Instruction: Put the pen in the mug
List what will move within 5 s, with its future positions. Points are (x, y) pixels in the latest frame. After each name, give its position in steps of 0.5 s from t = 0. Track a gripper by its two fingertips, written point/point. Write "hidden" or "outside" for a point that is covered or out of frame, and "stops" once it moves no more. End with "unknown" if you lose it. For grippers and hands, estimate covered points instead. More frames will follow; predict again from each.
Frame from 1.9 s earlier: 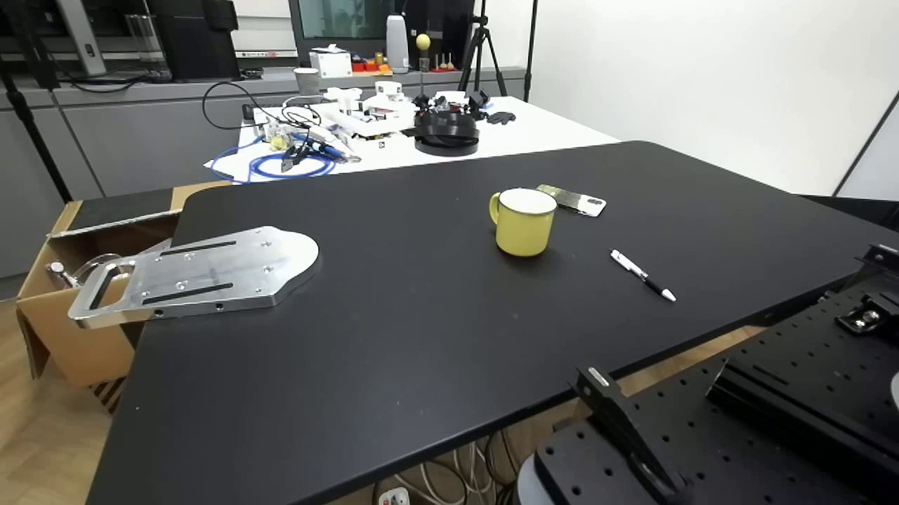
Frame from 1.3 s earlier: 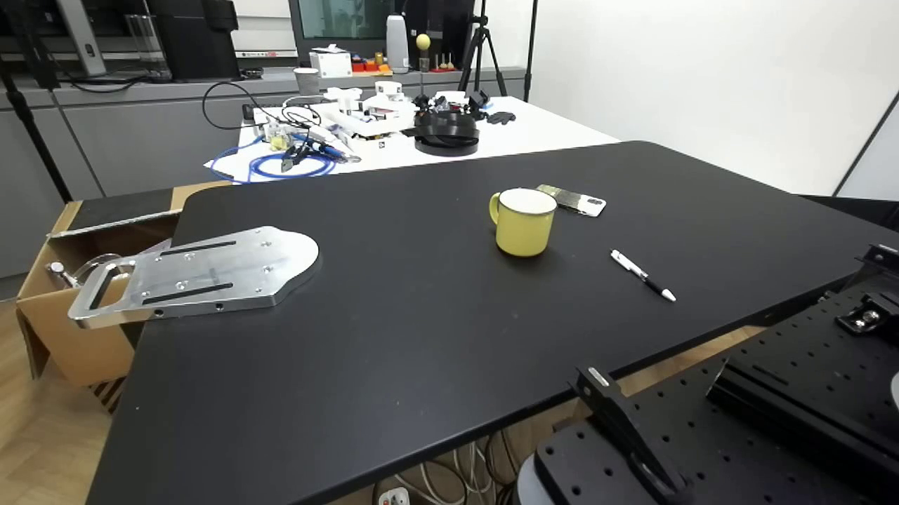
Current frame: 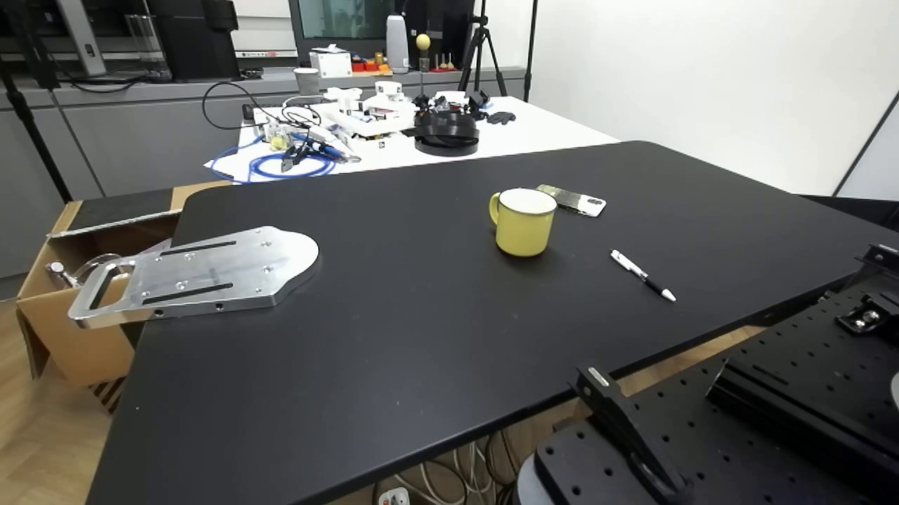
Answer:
gripper: outside (699, 12)/(637, 1) (693, 84)/(637, 86) (692, 90)/(637, 93) (691, 92)/(636, 94) (678, 130)/(624, 131) (673, 184)/(622, 187) (661, 217)/(614, 222) (649, 232)/(605, 240) (644, 242)/(601, 250) (644, 251)/(601, 259)

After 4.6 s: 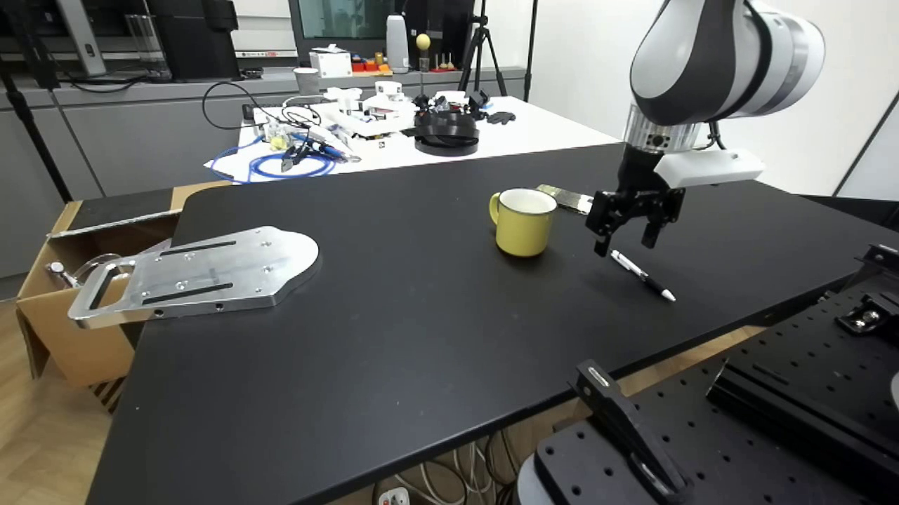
white and black pen: (643, 275) (643, 275) (643, 275) (648, 274) (650, 262) (640, 230) (615, 192) (591, 161) (563, 149) (546, 147) (534, 149)
gripper: (644, 245)/(601, 252) (644, 252)/(601, 260) (640, 261)/(605, 267) (632, 261)/(619, 264) (635, 251)/(628, 253) (630, 220)/(622, 221) (607, 185)/(599, 186) (586, 152)/(577, 153) (558, 139)/(549, 140) (534, 134)/(525, 135) (528, 132)/(519, 133)

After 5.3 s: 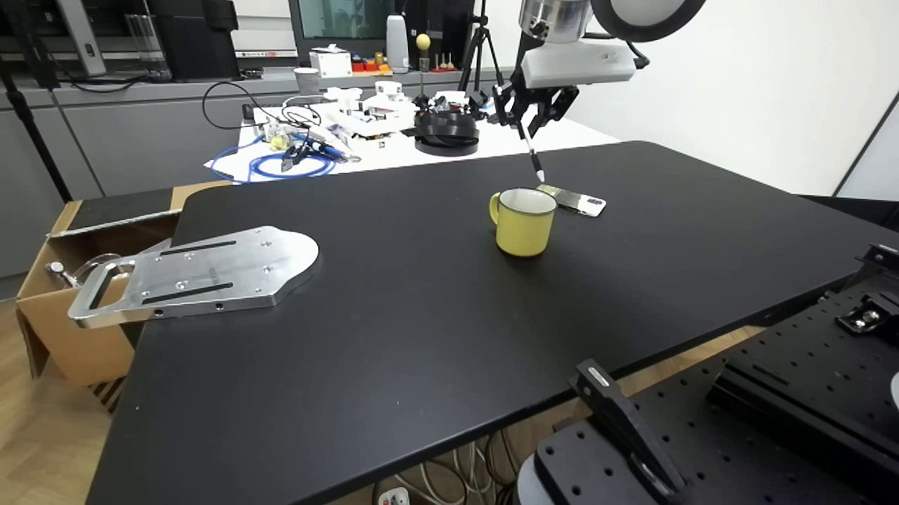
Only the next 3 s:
white and black pen: (532, 153) (525, 161) (518, 173) (520, 190) (521, 201) stops
gripper: (526, 136)/(517, 137) (519, 141)/(510, 142) (513, 154)/(504, 155) (514, 174)/(506, 175) (521, 182)/(507, 183) (533, 170)/(494, 173) (537, 151)/(489, 153)

